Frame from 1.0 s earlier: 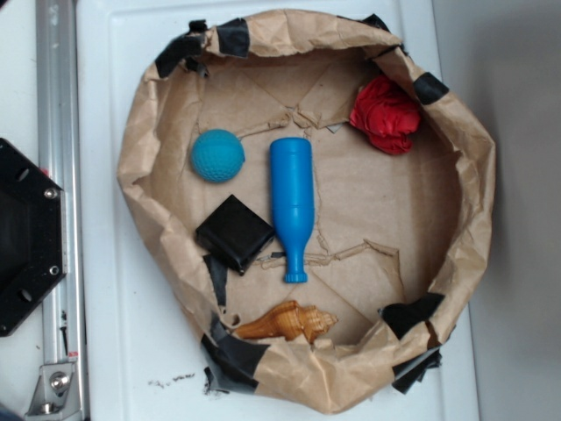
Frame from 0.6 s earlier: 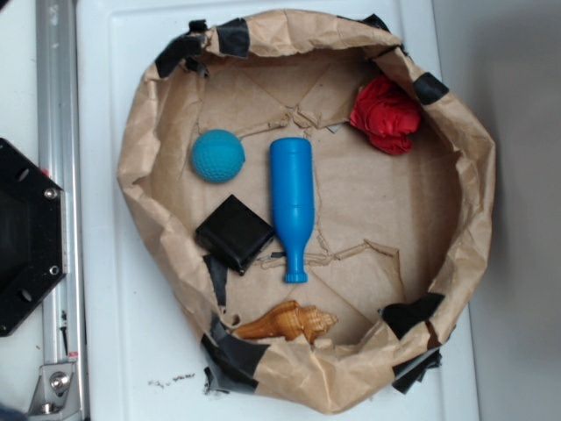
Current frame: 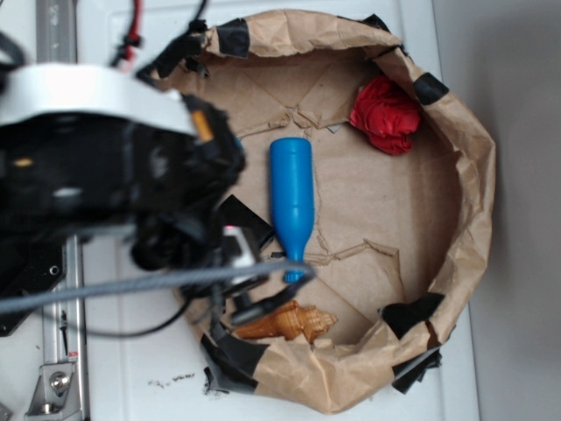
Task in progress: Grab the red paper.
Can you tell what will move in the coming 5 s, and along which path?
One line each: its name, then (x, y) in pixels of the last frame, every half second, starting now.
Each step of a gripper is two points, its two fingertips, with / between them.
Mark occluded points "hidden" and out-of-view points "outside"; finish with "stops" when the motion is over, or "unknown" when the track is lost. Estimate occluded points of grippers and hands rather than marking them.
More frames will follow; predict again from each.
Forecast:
crumpled red paper: (386, 115) (386, 115) (396, 117) (391, 114) (396, 111) (378, 136) (360, 161) (345, 182) (345, 183) (348, 190) (342, 205)
teal dimpled ball: (217, 155) (217, 155) (217, 155) (217, 155) (217, 155) (219, 160) (220, 164) stops
black robot gripper: (215, 149)/(202, 232) (351, 107)/(335, 176) (389, 90)/(377, 151) (382, 89)/(371, 146) (391, 89)/(383, 136) (368, 94)/(353, 153) (346, 98)/(322, 169) (332, 102)/(303, 181) (355, 110)/(329, 171) (375, 153)/(351, 210) (364, 171)/(342, 214)

